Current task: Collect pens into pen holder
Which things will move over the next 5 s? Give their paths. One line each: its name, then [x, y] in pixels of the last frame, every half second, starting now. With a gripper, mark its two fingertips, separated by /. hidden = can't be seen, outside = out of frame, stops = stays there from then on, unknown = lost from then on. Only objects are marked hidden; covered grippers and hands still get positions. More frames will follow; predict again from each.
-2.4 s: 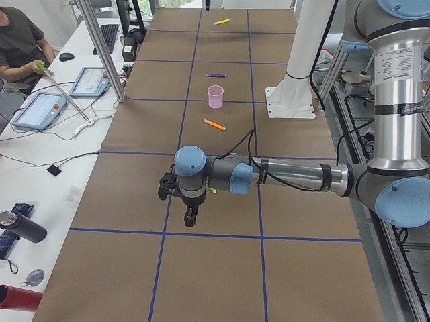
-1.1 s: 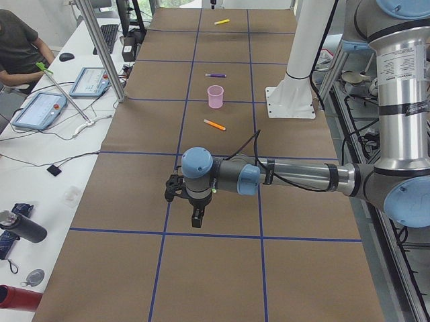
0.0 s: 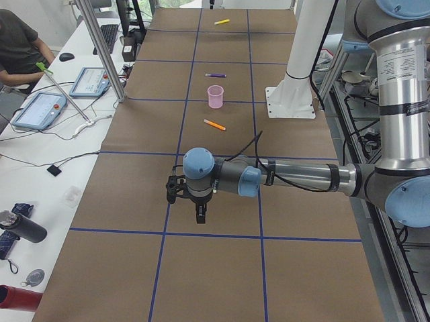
robot's left gripper: [202, 219]/[203, 196] [201, 218]/[202, 195] [196, 219]/[198, 197] [192, 218]/[195, 196] [191, 217]/[194, 195] stops
robot's right gripper: [212, 10]/[213, 5] [212, 15]/[212, 10] [219, 19]/[216, 13] [224, 17]/[220, 12] [222, 19]/[219, 14] [221, 20]/[218, 15] [220, 20]/[217, 16] [219, 21]/[217, 17] [220, 23]/[218, 19] stops

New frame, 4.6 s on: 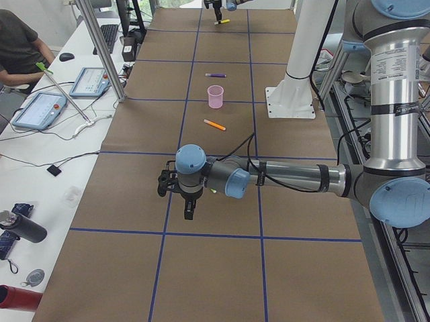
yellow pen: [222, 22] [222, 22] [221, 22] [219, 21] [216, 21] [211, 23] [206, 26] [201, 28] [200, 42] hidden hidden
robot's left gripper: [190, 215]/[194, 193] [189, 215]/[193, 193] [189, 215]/[193, 193] [189, 214]/[193, 192] [188, 212]/[192, 190] [183, 191]/[189, 171] [183, 158]/[189, 141] [192, 139]/[200, 126] [203, 124]/[211, 113] stops
robot's right gripper: [220, 24]/[218, 21] [220, 24]/[218, 22] [220, 24]/[219, 23] [218, 25]/[217, 24] [214, 23]/[213, 22] [206, 21]/[206, 20] [202, 22]/[202, 21] [197, 27]/[198, 26] [196, 40]/[197, 39] [204, 57]/[205, 56] [206, 70]/[207, 69]

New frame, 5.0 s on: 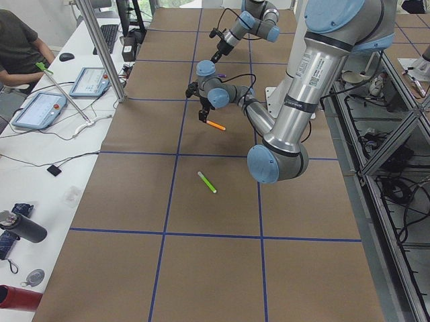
orange pen: [214, 125] [214, 125] [214, 125] [214, 125] [214, 125] [214, 125] [214, 125] [214, 125] [214, 123] [211, 109] [210, 96]
robot's left gripper: [205, 122]/[213, 111] [206, 122]/[214, 110] [211, 122]/[219, 111] [212, 122]/[220, 111] [210, 123]/[216, 114] [208, 125]/[214, 118] [208, 127]/[214, 120] [210, 125]/[212, 122] [210, 124]/[212, 122] [209, 111]/[211, 109] [204, 92]/[205, 91]
robot's right gripper: [206, 70]/[207, 69] [204, 77]/[205, 76] [206, 80]/[207, 79] [208, 76]/[211, 71] [210, 61]/[213, 56] [209, 50]/[211, 45] [209, 45]/[210, 39] [209, 44]/[210, 38] [208, 44]/[209, 37] [206, 38]/[207, 33] [204, 31]/[205, 25]

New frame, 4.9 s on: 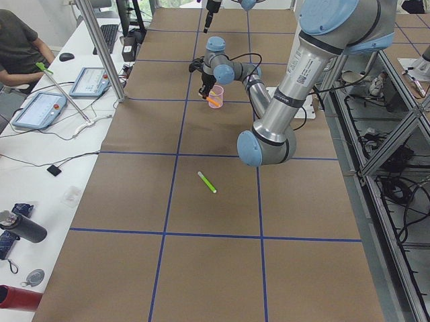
orange pen: [210, 100] [211, 85] [211, 80] [211, 81] [211, 82] [213, 87] [214, 92] stops
robot's left gripper: [205, 98]/[206, 97] [203, 80]/[205, 78] [211, 76]/[213, 75] [209, 76]/[211, 75] [208, 79]/[209, 77] [206, 77]/[211, 72] [204, 78]/[210, 70] [198, 91]/[202, 82] [194, 95]/[198, 85] stops
robot's right gripper: [205, 33]/[206, 28] [203, 29]/[204, 23] [201, 32]/[202, 26] [201, 33]/[202, 27] [201, 36]/[202, 30] [205, 49]/[206, 43] [210, 68]/[212, 62] [210, 76]/[213, 69] [210, 78]/[213, 71] [212, 79]/[214, 74] [213, 78]/[214, 76]

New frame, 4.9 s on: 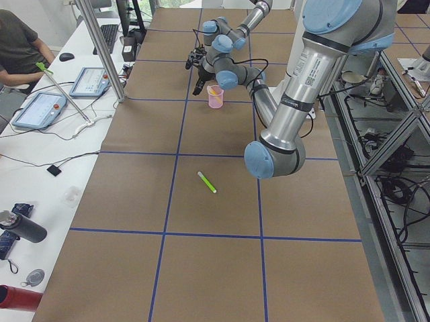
purple pen: hidden hidden hidden hidden hidden [209, 77] [212, 79] [213, 81] [213, 83] [214, 86] [215, 90]
robot's left gripper: [194, 95]/[198, 84] [194, 95]/[198, 85] [189, 107]/[194, 98] [181, 132]/[190, 124] [179, 143]/[188, 135] [179, 144]/[188, 136] [179, 145]/[188, 136] [179, 145]/[188, 136] [178, 147]/[188, 139] [178, 150]/[189, 143] [186, 162]/[198, 155]
robot's right gripper: [212, 79]/[214, 75] [213, 78]/[213, 76] [207, 72]/[208, 71] [199, 72]/[200, 71] [200, 74]/[201, 73] [209, 76]/[210, 75] [210, 77]/[212, 76] [209, 80]/[211, 79] [209, 81]/[213, 80] [207, 80]/[215, 77] [207, 67]/[216, 62]

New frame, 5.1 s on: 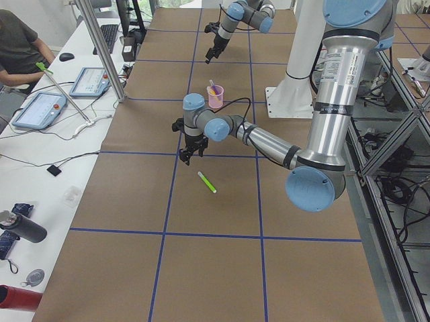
green pen: [207, 182] [207, 182] [207, 182] [207, 182] [207, 182] [207, 182] [207, 165] [207, 135] [207, 105] [210, 88] [214, 78]
robot's left gripper: [188, 165]/[201, 157] [195, 176]/[207, 166] [194, 179]/[208, 168] [192, 180]/[206, 170] [196, 182]/[209, 173] [201, 181]/[206, 177] [204, 174]/[207, 172] [198, 137]/[200, 135] [201, 103]/[204, 101] [205, 80]/[207, 79] [211, 75]/[213, 74]
robot's right gripper: [207, 63]/[215, 58] [207, 49]/[212, 42] [206, 36]/[209, 28] [206, 32]/[209, 25] [207, 31]/[210, 25] [207, 31]/[210, 24] [206, 30]/[209, 23] [204, 26]/[207, 20] stops

